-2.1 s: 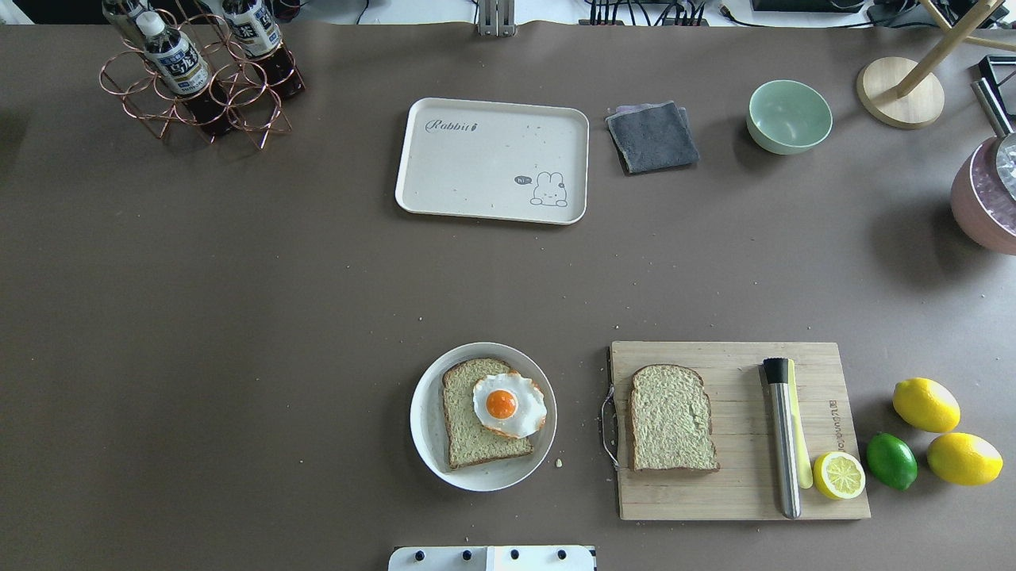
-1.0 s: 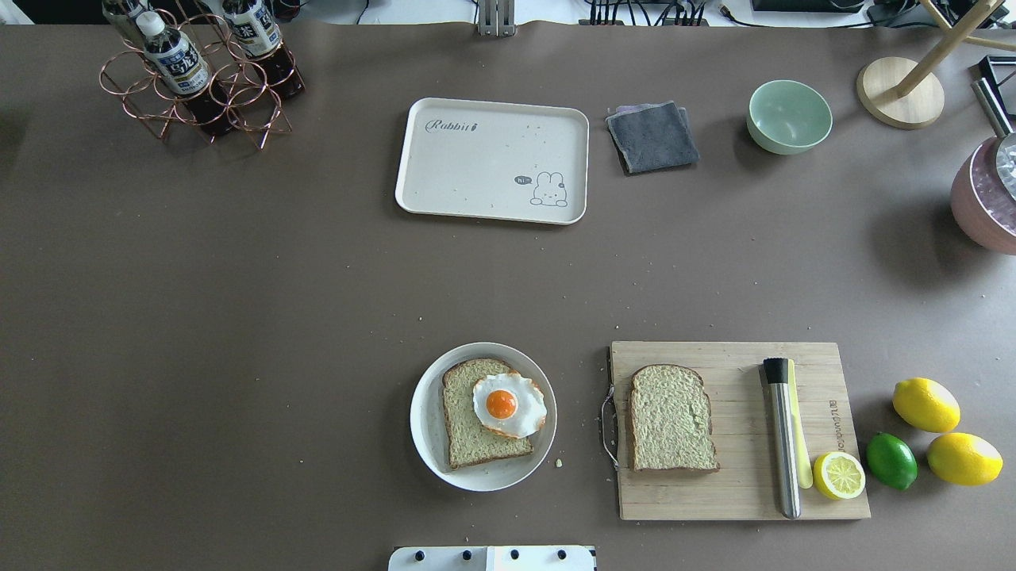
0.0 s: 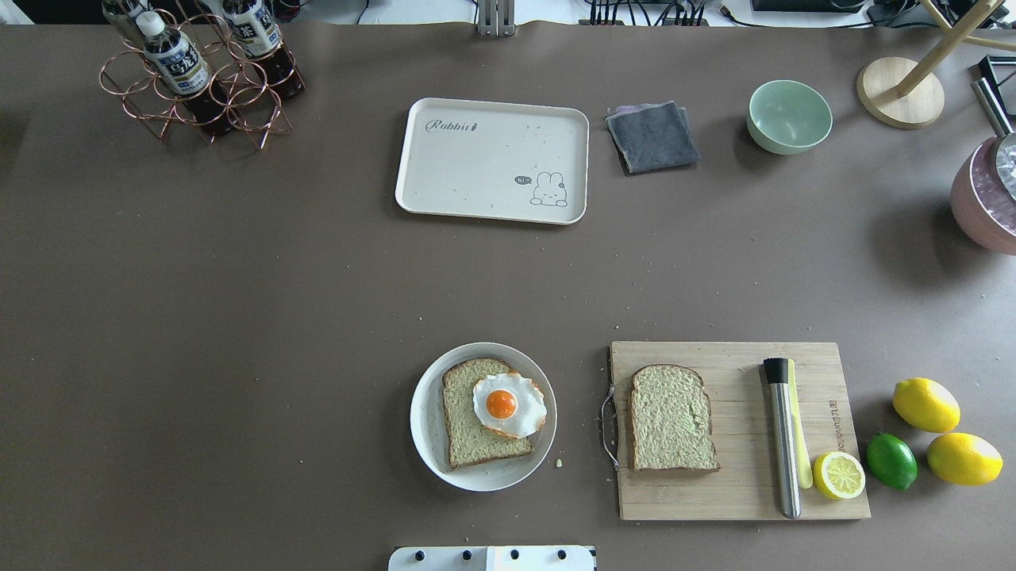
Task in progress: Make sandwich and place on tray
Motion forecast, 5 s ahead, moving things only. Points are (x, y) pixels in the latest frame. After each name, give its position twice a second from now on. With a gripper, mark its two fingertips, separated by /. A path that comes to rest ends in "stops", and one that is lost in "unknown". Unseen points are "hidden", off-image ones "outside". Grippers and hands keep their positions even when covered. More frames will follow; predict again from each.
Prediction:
robot's left gripper: outside outside outside outside outside outside outside outside outside/(40, 178) (106, 216)/(161, 203) (168, 256)/(223, 240)
robot's right gripper: outside outside outside outside outside outside outside outside (999, 181)/outside (883, 210)/(936, 214) (760, 286)/(810, 288)

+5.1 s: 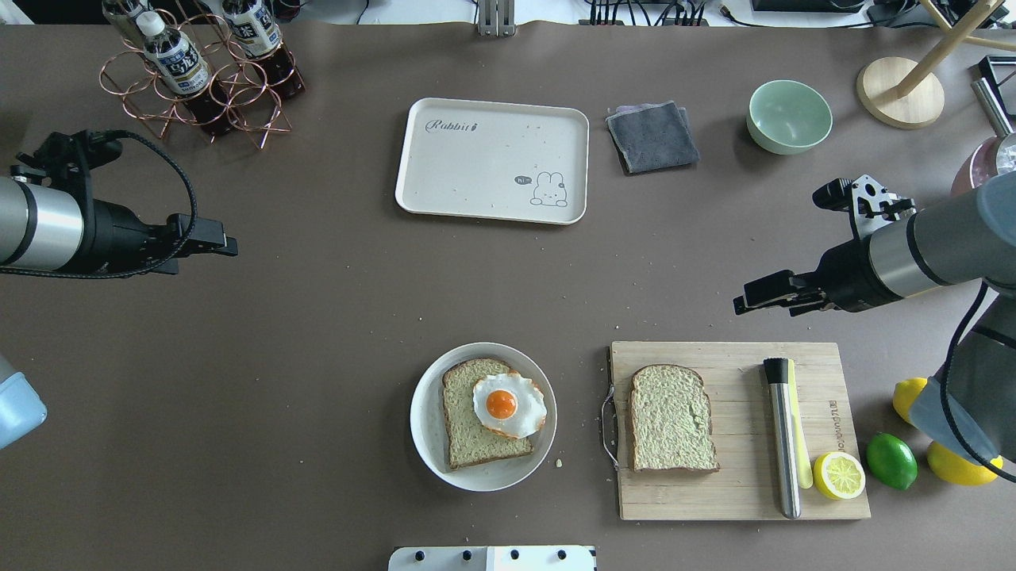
plain bread slice: (671, 419) (671, 419) (671, 419) (671, 419) (664, 416) (657, 414) (623, 401) (580, 389) (525, 401) (490, 414) (488, 418)
robot's left gripper: (179, 264)/(234, 248) (188, 270)/(243, 254) (188, 270)/(243, 255) (188, 271)/(243, 255) (186, 269)/(242, 253) (186, 269)/(241, 253) (190, 273)/(245, 258) (196, 278)/(252, 264) (200, 282)/(255, 267) (206, 287)/(261, 272) (207, 287)/(262, 272)
robot's right gripper: (739, 304)/(790, 306) (683, 359)/(735, 360) (665, 399)/(719, 396) (671, 410)/(720, 406) (688, 404)/(699, 403) (684, 398)/(689, 398) (649, 383)/(653, 383) (568, 375)/(571, 376) (528, 390)/(532, 390) (518, 400)/(521, 401) (516, 401)/(525, 401)

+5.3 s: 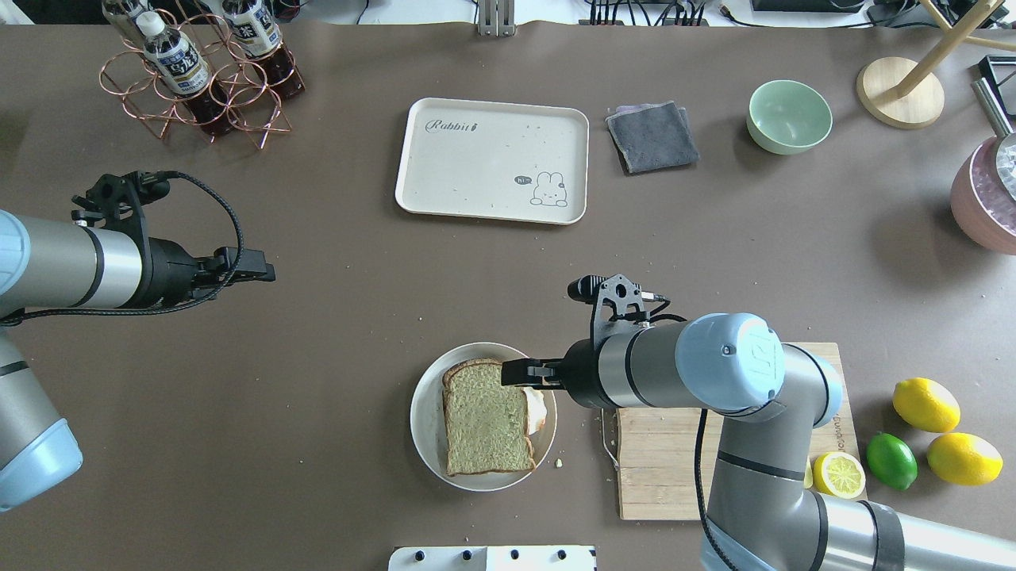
plain bread slice: (487, 420) (487, 420) (487, 420) (487, 420) (487, 420) (490, 410) (496, 376) (498, 343) (479, 213) (494, 147) (494, 135)
round white plate: (483, 417) (483, 417) (483, 417) (483, 417) (483, 417) (485, 413) (491, 391) (495, 357) (474, 228) (492, 162) (491, 147)
bread slice: (484, 414) (484, 414) (484, 414) (484, 414) (484, 414) (487, 408) (494, 383) (498, 349) (479, 221) (494, 155) (494, 143)
fried egg: (510, 404) (510, 404) (510, 404) (510, 404) (510, 404) (511, 395) (516, 364) (520, 330) (496, 202) (504, 138) (502, 125)
robot's left gripper: (219, 291)/(274, 275) (292, 337)/(345, 319) (352, 405)/(401, 389) (389, 418)/(429, 406) (405, 413)/(419, 409) (412, 417)/(425, 413) (424, 415)/(426, 415) (426, 374)/(427, 373) (408, 257)/(410, 256) (439, 196)/(440, 195) (438, 187)/(439, 186)
robot's right gripper: (506, 377)/(547, 380) (552, 305)/(607, 316) (605, 269)/(657, 282) (613, 268)/(665, 280) (615, 270)/(667, 282) (616, 271)/(668, 282) (616, 269)/(668, 280) (619, 264)/(671, 276) (623, 257)/(675, 270) (628, 250)/(680, 264) (633, 243)/(684, 255)

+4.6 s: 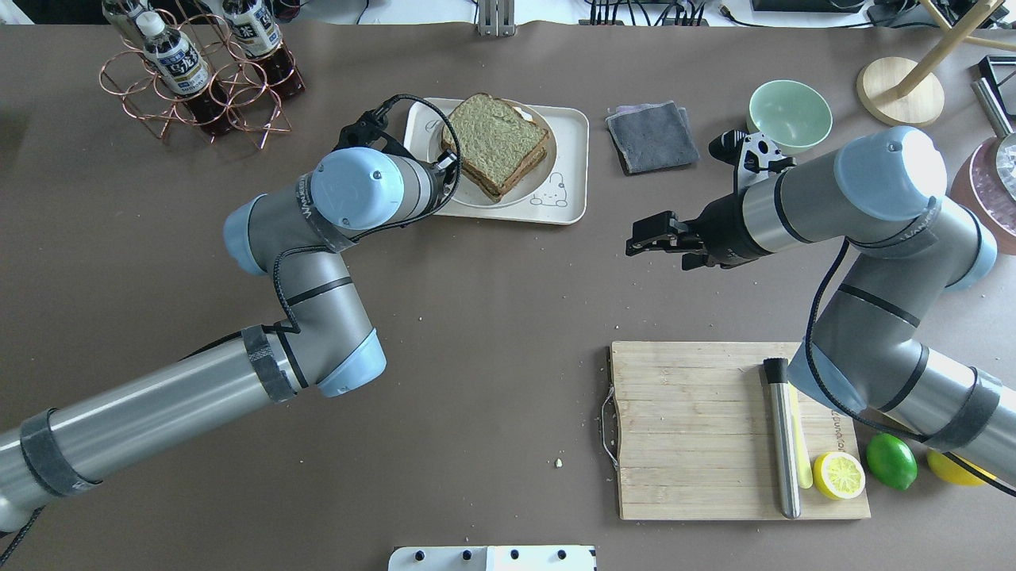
plain bread slice: (495, 140) (493, 135) (483, 137) (475, 138) stops
round white plate: (494, 154) (490, 148) (481, 148) stops
bread slice: (495, 147) (493, 143) (483, 144) (475, 146) stops
robot's left gripper: (440, 193)/(442, 192) (436, 188)/(438, 187) (427, 185)/(431, 181) (398, 171)/(428, 138) (339, 178)/(384, 141) (215, 171)/(277, 145) (21, 127)/(100, 118) outside outside outside outside
robot's right gripper: (629, 249)/(680, 263) (634, 242)/(685, 254) (637, 234)/(688, 247) (633, 226)/(684, 239) (672, 198)/(723, 213) (771, 157)/(828, 163) (917, 138)/(979, 127) (1008, 138)/outside outside outside outside

